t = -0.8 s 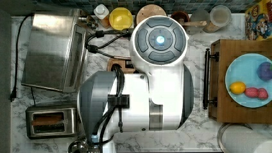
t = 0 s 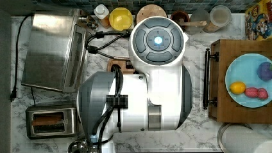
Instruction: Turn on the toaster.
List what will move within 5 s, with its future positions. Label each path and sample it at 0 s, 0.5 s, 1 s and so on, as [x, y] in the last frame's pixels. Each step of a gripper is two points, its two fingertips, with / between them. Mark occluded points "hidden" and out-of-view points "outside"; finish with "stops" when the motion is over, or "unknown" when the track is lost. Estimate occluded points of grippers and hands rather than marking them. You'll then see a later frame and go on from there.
gripper: [150, 66]/[145, 66] [144, 67]/[139, 67] [133, 89]/[128, 89] [118, 100]/[114, 101] [111, 115]/[107, 117] [105, 121]/[101, 122] [90, 128]/[86, 129] [84, 126]/[80, 128] [82, 120]/[78, 121] [81, 121]/[77, 122] [86, 116]/[82, 117]

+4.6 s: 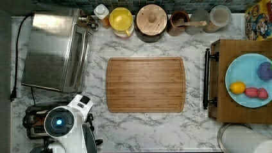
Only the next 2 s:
gripper: [81, 120]/[77, 121] [87, 115]/[83, 116] [92, 119]/[88, 120] [87, 126]/[83, 127] [83, 121]/[79, 122]

